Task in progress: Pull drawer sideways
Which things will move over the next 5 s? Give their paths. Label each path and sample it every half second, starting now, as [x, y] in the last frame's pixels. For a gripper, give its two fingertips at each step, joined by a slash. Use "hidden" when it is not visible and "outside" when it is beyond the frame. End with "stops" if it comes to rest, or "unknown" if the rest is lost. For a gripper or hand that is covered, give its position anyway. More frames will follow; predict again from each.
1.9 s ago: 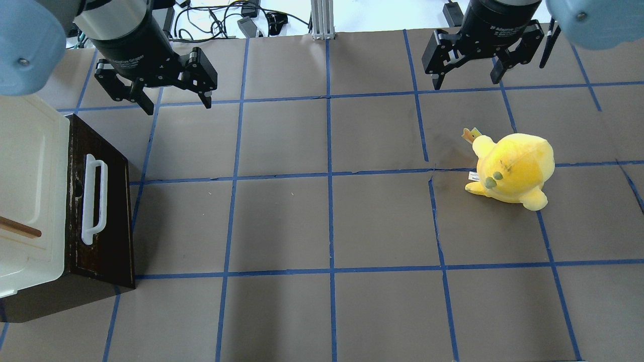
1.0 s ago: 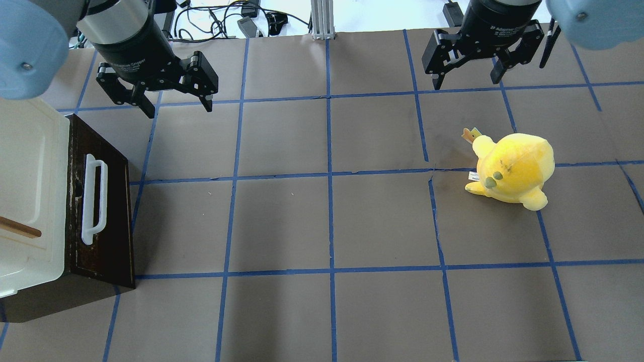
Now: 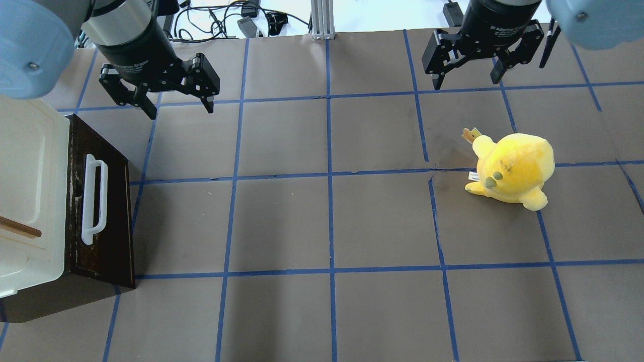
robot's left gripper: [158, 116]/[210, 110] [158, 128]/[210, 125] [157, 172]/[205, 175] [132, 196]/[175, 210] [102, 184]/[140, 208] [95, 179]/[130, 205] [92, 177]/[127, 201] [89, 181]/[121, 204] [95, 191]/[108, 200] [92, 188]/[101, 195] [94, 187]/[103, 194]

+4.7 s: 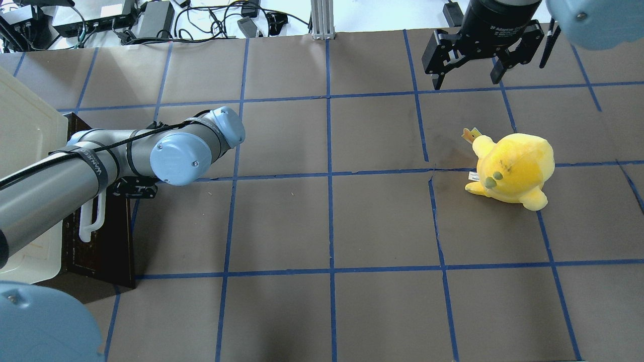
dark wooden drawer with white handle: [56, 203] [61, 202] [65, 201] [66, 199] [69, 198] [75, 198] [80, 197] [84, 197] [89, 197] [90, 197] [97, 195]
robot's left gripper: [92, 187]/[101, 194] [95, 188]/[104, 194] [102, 186]/[111, 193] [103, 182]/[111, 190] [105, 181]/[113, 188] [113, 181]/[121, 188] [118, 181]/[126, 188] [123, 181]/[130, 188] [128, 182]/[135, 189] [131, 180]/[138, 187] [136, 178]/[143, 186]

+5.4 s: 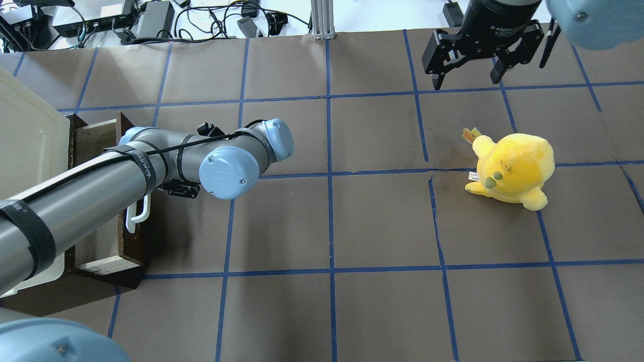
dark wooden drawer with white handle: [100, 195] [103, 194] [106, 194] [108, 194] [110, 193] stops
robot's left gripper: [139, 180]/[146, 187] [143, 178]/[151, 185] [146, 177]/[153, 185] [147, 177]/[154, 184] [149, 176]/[156, 184] stops

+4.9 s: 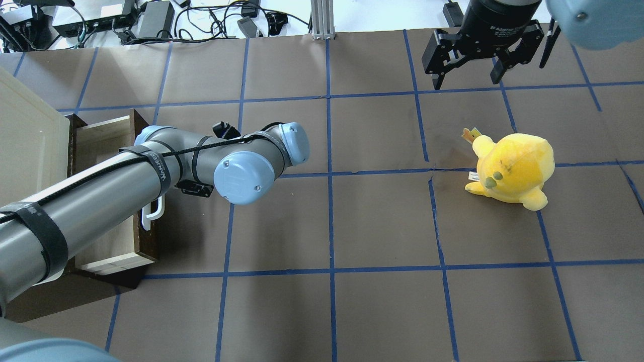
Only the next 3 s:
robot's left gripper: [152, 175]/[160, 184] [153, 175]/[160, 183] [149, 167]/[166, 184] [152, 152]/[182, 180] [154, 144]/[192, 170] [155, 134]/[203, 150] [150, 131]/[201, 132]

